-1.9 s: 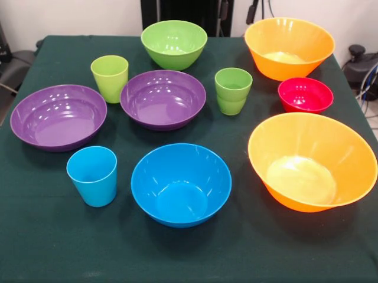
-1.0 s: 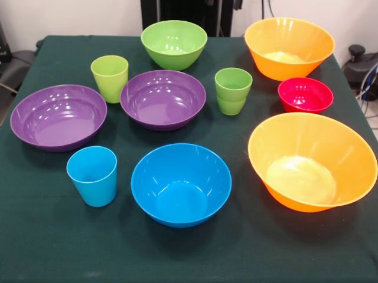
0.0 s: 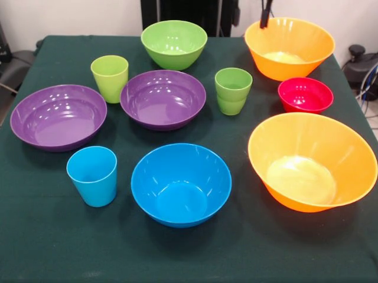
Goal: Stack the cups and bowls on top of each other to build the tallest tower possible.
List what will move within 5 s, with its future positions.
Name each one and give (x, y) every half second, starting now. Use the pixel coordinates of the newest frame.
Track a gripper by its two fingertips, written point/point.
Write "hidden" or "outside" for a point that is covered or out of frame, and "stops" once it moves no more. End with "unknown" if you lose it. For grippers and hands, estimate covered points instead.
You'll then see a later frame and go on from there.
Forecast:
gripper: (263, 27)/(242, 25) (275, 56)/(255, 55) (271, 84)/(252, 83) (259, 94)/(240, 93) (263, 91)/(243, 91) (285, 80)/(263, 80) (301, 75)/(277, 75) (311, 73)/(287, 75) (331, 54)/(307, 56) outside/(366, 31) (377, 44)/(353, 45)

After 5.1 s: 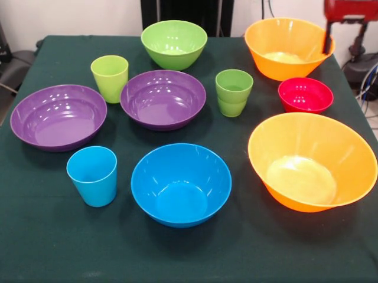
gripper: (354, 54)/(332, 54) (312, 63)/(291, 60) (301, 67)/(281, 63) (299, 69)/(279, 65) (324, 56)/(303, 53) (337, 37)/(317, 35) (319, 41)/(298, 38) (290, 63)/(270, 60) (283, 75)/(264, 72) (287, 72)/(268, 70) (300, 37)/(280, 35)

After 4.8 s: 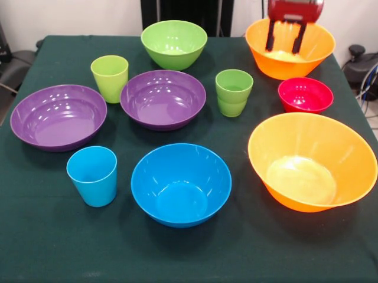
gripper: (293, 56)/(274, 54) (308, 17)/(287, 15) (311, 3)/(291, 3) (286, 10)/(267, 9) (238, 17)/(221, 16) (217, 16)/(200, 16) (226, 18)/(210, 19) (239, 19)/(223, 21) (249, 21)/(233, 23) (256, 23)/(240, 26) (259, 30)/(244, 33)

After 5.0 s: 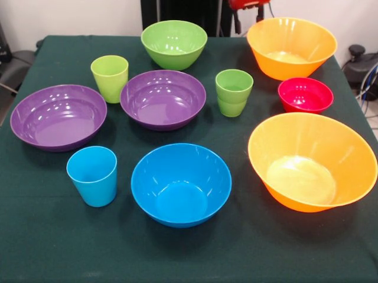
large orange bowl: (292, 49) (292, 49) (296, 52) (301, 54) (295, 58) (295, 58) (295, 58) (293, 58) (286, 57) (284, 58) (288, 60)
gripper: (259, 29)/(244, 32) (260, 37)/(245, 40) (261, 36)/(245, 39) (265, 26)/(248, 29) (268, 19)/(249, 22) (268, 17)/(250, 20) (266, 20)/(249, 23) (265, 27)/(249, 31) (273, 27)/(257, 33) (282, 28)/(266, 35) (286, 32)/(270, 39)

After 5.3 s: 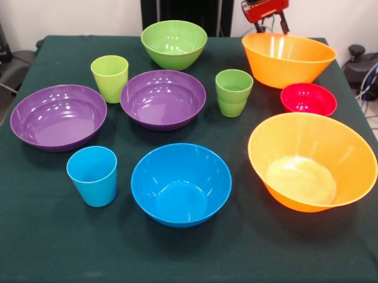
large orange bowl: (289, 61) (289, 65) (292, 70) (300, 72) (307, 74) (309, 75) (308, 76) (301, 84) stops
small red bowl: (308, 103) (311, 107) (317, 114) (326, 120) (335, 125) (338, 126) (341, 127) (347, 130) stops
large orange bowl: (312, 162) (312, 162) (313, 164) (315, 169) (316, 171) stops
gripper: (286, 32)/(270, 39) (288, 32)/(272, 40) (291, 33)/(275, 41) (298, 32)/(281, 42) (302, 32)/(284, 42) (300, 32)/(282, 42) (294, 33)/(276, 43) (286, 28)/(266, 37) (279, 19)/(257, 26) (267, 24)/(246, 29) (248, 52)/(228, 55)

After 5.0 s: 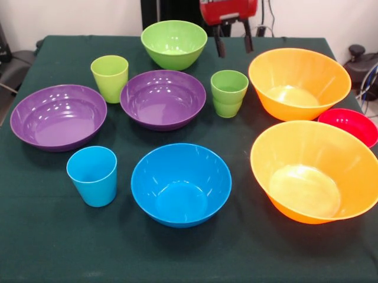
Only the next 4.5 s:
gripper: (248, 52)/(228, 55) (252, 61)/(232, 65) (269, 61)/(249, 67) (282, 59)/(263, 67) (291, 62)/(272, 70) (292, 60)/(273, 69) (272, 49)/(252, 57) (269, 48)/(249, 56) (276, 65)/(256, 73) (275, 90)/(255, 97)

